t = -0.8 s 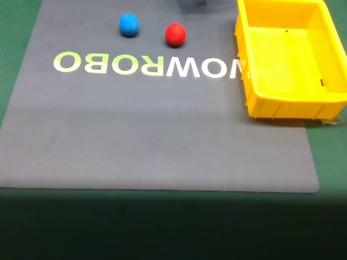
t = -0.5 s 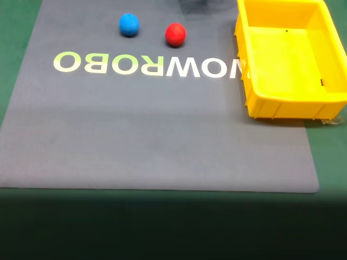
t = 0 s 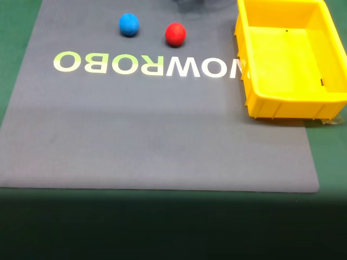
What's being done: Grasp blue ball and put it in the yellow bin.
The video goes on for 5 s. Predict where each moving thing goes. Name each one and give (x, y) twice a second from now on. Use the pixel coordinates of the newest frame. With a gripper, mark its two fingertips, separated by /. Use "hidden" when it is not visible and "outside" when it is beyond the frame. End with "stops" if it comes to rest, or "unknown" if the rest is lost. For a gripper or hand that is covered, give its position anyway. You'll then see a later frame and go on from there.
blue ball: (129, 24) (129, 24) (129, 24) (129, 24) (128, 24) (127, 24) (125, 23) (115, 11) hidden hidden hidden
blue robot gripper: outside outside outside (111, 7)/(148, 11) (110, 19)/(145, 24) (112, 26)/(139, 29) (115, 32)/(133, 35) (104, 21)/(123, 25) outside outside outside

